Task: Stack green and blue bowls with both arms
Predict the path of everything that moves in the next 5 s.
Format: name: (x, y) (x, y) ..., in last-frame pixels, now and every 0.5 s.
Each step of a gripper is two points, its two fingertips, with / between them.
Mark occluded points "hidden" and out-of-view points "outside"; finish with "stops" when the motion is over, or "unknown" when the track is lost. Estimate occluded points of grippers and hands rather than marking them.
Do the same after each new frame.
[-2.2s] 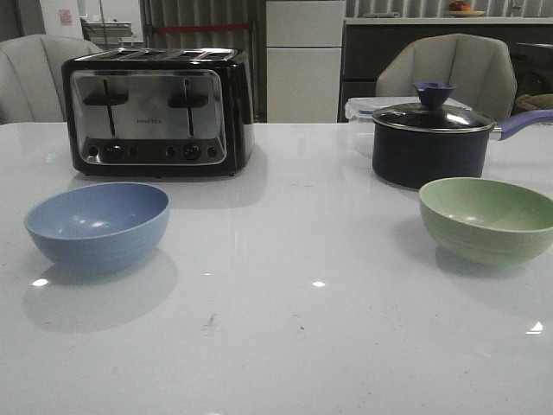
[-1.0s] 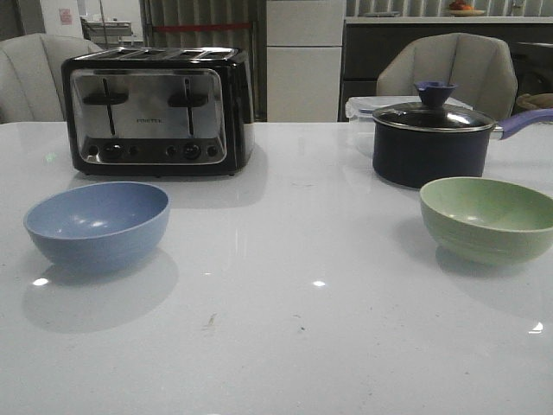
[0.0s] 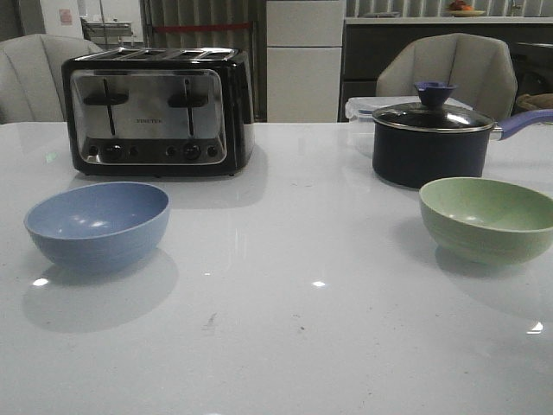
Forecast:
green bowl: (489, 221) (489, 221) (489, 221) (489, 221) (426, 184) (342, 226) (283, 276) stops
robot's left gripper: outside outside outside outside outside outside outside outside outside outside (16, 211)/(72, 216)
robot's right gripper: outside outside outside (528, 212)/outside (503, 195)/(521, 196) (325, 241)/(340, 238) (313, 205)/(344, 199) (424, 96)/(458, 85) outside outside outside

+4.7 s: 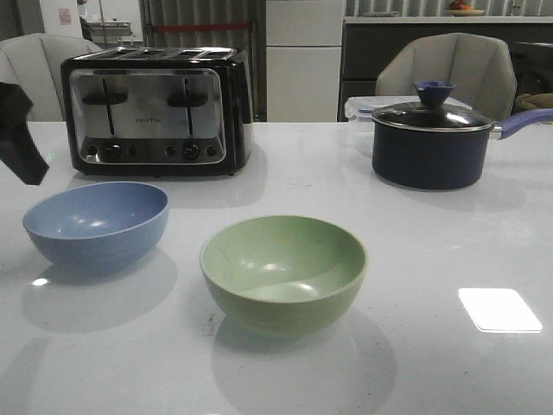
blue bowl: (98, 227) (98, 227) (100, 207) (148, 203) (228, 210) (281, 227) (282, 249) stops
robot's left gripper: outside/(33, 192) (36, 230)/(79, 234) (56, 226)/(68, 226) (111, 136)/(123, 137) (221, 144)/(233, 146) (233, 219)/(244, 222) (228, 222)/(260, 232) (174, 88)/(210, 98) (6, 24)/(43, 37) outside outside

